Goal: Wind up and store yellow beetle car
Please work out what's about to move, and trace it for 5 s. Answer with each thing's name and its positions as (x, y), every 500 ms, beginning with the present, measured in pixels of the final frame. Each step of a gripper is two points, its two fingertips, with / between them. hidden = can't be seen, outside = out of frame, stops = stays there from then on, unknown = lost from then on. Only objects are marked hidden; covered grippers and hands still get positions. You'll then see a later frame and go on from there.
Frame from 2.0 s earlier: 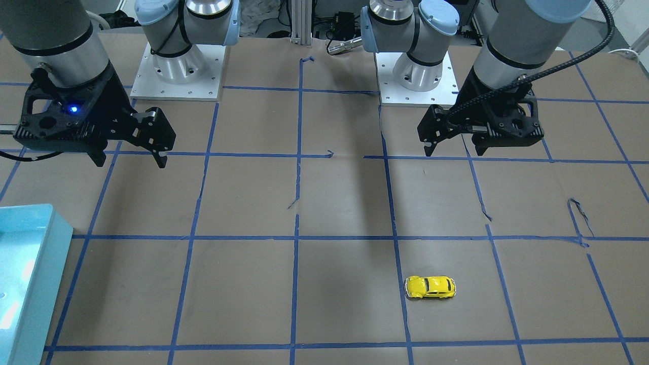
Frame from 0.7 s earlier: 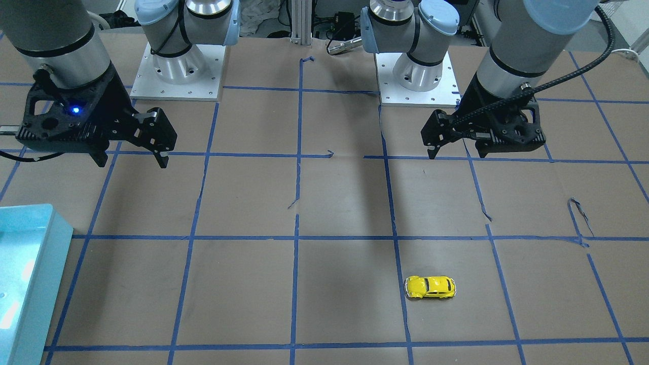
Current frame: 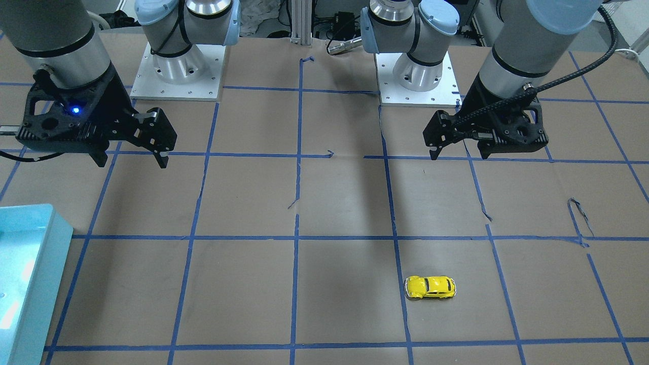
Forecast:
robot's left gripper: (479, 156)/(433, 158) (479, 155)/(434, 156) (484, 159)/(439, 162) (487, 178)/(455, 200) (486, 207)/(470, 240) (470, 231)/(468, 269) (452, 254)/(456, 293) (439, 264)/(444, 301) (436, 266)/(440, 302) (433, 275)/(435, 297) (425, 279)/(428, 297)

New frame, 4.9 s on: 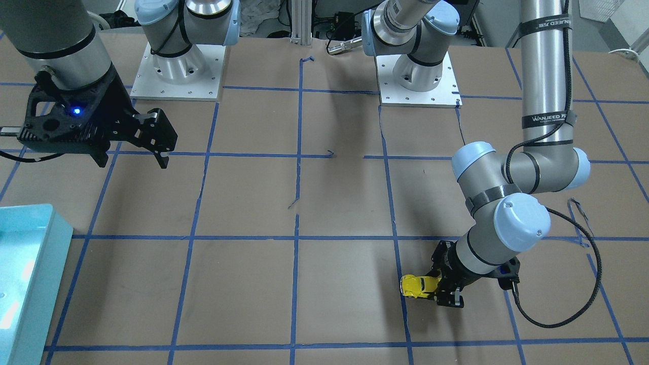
yellow toy beetle car: (425, 287) (395, 287) (381, 287) (378, 288) (392, 288) (407, 289) (421, 289) (441, 288) (462, 287) (466, 285) (432, 281)
robot's left gripper: (429, 279)/(431, 297) (397, 278)/(399, 297) (380, 278)/(382, 297) (382, 279)/(383, 298) (391, 280)/(393, 299) (407, 280)/(409, 298) (425, 281)/(428, 299) (446, 280)/(450, 298) (466, 279)/(471, 297) (482, 276)/(486, 294) (489, 276)/(492, 295)

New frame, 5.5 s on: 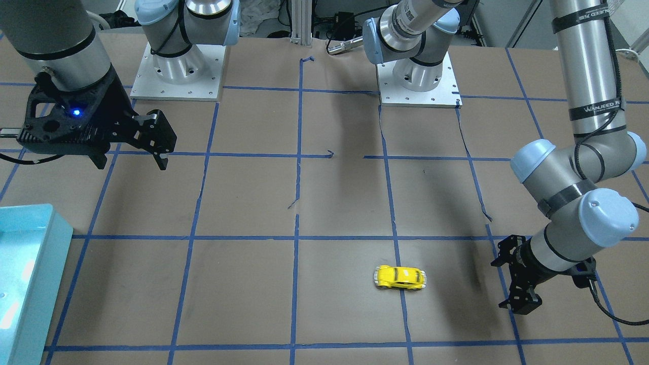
yellow toy beetle car: (400, 277) (183, 256) (100, 246) (108, 243) (109, 242) (109, 242) (109, 242) (109, 242) (109, 242) (90, 246) (60, 253)
robot's left gripper: (494, 267)/(502, 304) (518, 256)/(514, 292) (572, 230)/(543, 255) (586, 214)/(544, 229) (586, 182)/(533, 186) (584, 163)/(529, 167) (535, 160)/(483, 158) (497, 170)/(447, 166) (489, 159)/(440, 154) stops
robot's right gripper: (163, 165)/(106, 164) (162, 165)/(106, 164) (163, 166)/(108, 166) (146, 169)/(88, 178) (117, 197)/(68, 227) (86, 218)/(59, 260) (95, 219)/(82, 256) (104, 223)/(97, 259) (111, 223)/(105, 257) (114, 232)/(111, 249) (104, 232)/(99, 252)

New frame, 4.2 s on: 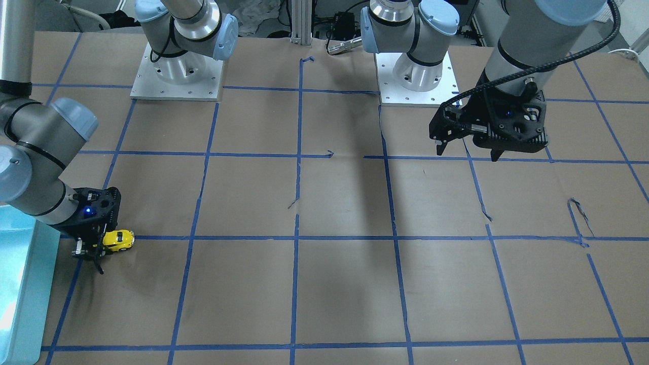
yellow toy beetle car: (109, 242) (78, 249) (47, 256) (13, 273) (3, 285) (1, 279) (1, 272) (2, 269) stops
robot's right gripper: (114, 224)/(109, 253) (117, 232)/(113, 250) (66, 240)/(59, 262) outside outside outside outside outside outside outside (14, 215)/outside

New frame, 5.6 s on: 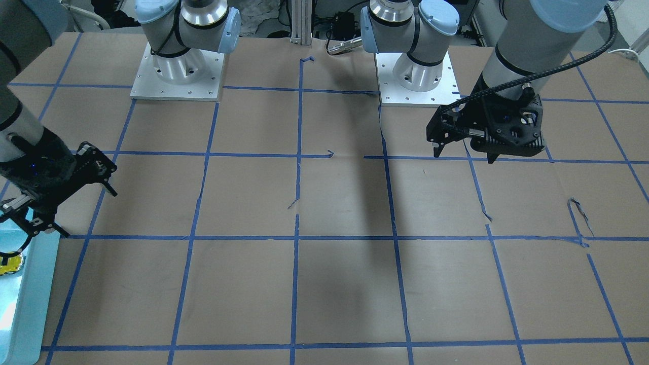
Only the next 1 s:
robot's right gripper: (111, 195)/(66, 232) (169, 168)/(114, 187) (173, 143)/(116, 147)

